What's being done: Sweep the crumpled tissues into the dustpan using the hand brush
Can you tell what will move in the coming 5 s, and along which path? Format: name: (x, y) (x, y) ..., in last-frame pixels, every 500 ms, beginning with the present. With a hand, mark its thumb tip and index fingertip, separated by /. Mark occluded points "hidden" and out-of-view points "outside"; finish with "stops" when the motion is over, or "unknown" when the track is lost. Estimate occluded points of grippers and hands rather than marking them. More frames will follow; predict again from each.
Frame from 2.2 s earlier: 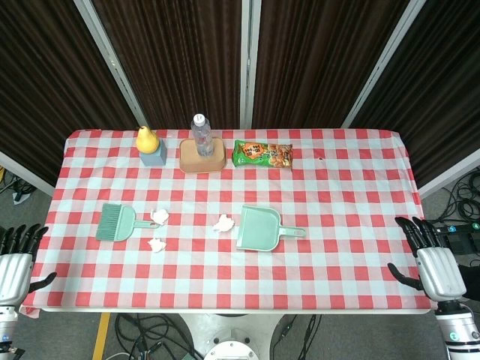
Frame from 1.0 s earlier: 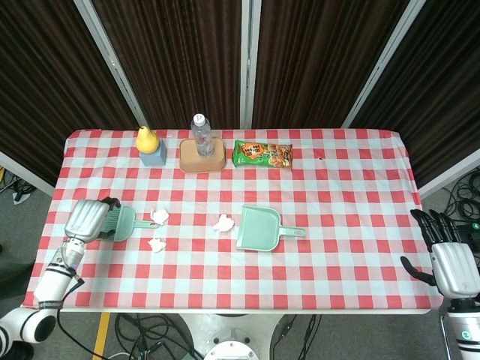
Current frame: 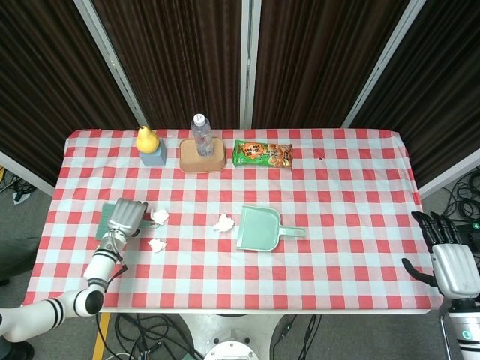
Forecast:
green hand brush: (122, 223) (122, 223) (122, 223) (122, 225) (118, 228) (113, 231) stops
left robot hand: (138, 232)/(146, 207) (140, 232)/(149, 209) (145, 228)/(151, 213) (149, 224)/(151, 213) (142, 228)/(145, 217) (132, 236)/(137, 222) (130, 239)/(135, 226) stops
right robot hand: (403, 259)/(413, 213) (405, 260)/(414, 214) (406, 261)/(415, 214) (406, 261)/(415, 214) (374, 256)/(375, 216) (334, 249)/(325, 219) (299, 239)/(293, 219) (294, 237)/(289, 222) (292, 236)/(288, 223) stops

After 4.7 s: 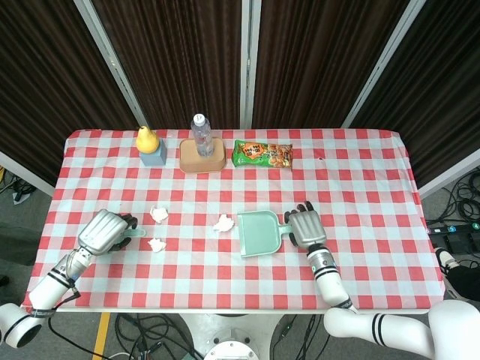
green hand brush: (110, 233) (110, 233) (114, 229) (137, 225) (166, 224) (182, 228) (160, 232) (161, 232) (182, 229) (205, 228) (218, 226)
green dustpan: (266, 232) (266, 231) (267, 225) (265, 226) (253, 229) (242, 228) (240, 228) (238, 228) (235, 230) (229, 230) (229, 230)
crumpled white tissue: (158, 214) (158, 214) (158, 214) (159, 214) hidden hidden (193, 223) (193, 223) (200, 225) (215, 231) (227, 231)
crumpled white tissue: (157, 245) (157, 245) (157, 245) (157, 245) (157, 245) (157, 245) (158, 245) (164, 244) (183, 240) (211, 241) (221, 242)
crumpled white tissue: (223, 223) (223, 223) (223, 223) (223, 224) (219, 227) (216, 228) (214, 229) (213, 229) (211, 230) (217, 235) (230, 236)
left robot hand: (131, 239)/(135, 227) (129, 239)/(134, 226) (130, 231)/(134, 218) (150, 223)/(154, 210) (181, 223)/(186, 210) (195, 228)/(200, 215) (171, 230)/(173, 216) (171, 229)/(171, 215) (193, 224)/(194, 211) (217, 224)/(217, 211) (229, 224)/(231, 210)
right robot hand: (291, 234)/(286, 221) (289, 233)/(284, 220) (290, 227)/(285, 214) (287, 227)/(283, 214) (274, 229)/(268, 216) (263, 228)/(258, 215) (261, 227)/(255, 215) (259, 227)/(253, 214) (256, 228)/(250, 215) (251, 229)/(245, 218) (250, 230)/(246, 218)

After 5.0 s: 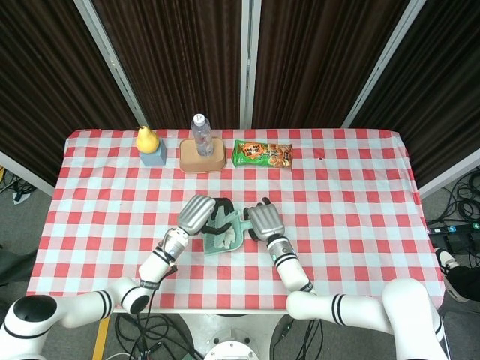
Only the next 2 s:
green hand brush: (218, 226) (211, 224) (176, 224) (156, 223) (158, 223)
left robot hand: (229, 224)/(231, 210) (220, 219)/(221, 205) (189, 221)/(191, 207) (168, 222)/(173, 203) (163, 222)/(173, 196)
right robot hand: (250, 230)/(246, 218) (250, 232)/(246, 220) (253, 235)/(246, 211) (267, 230)/(258, 197) (285, 220)/(276, 185)

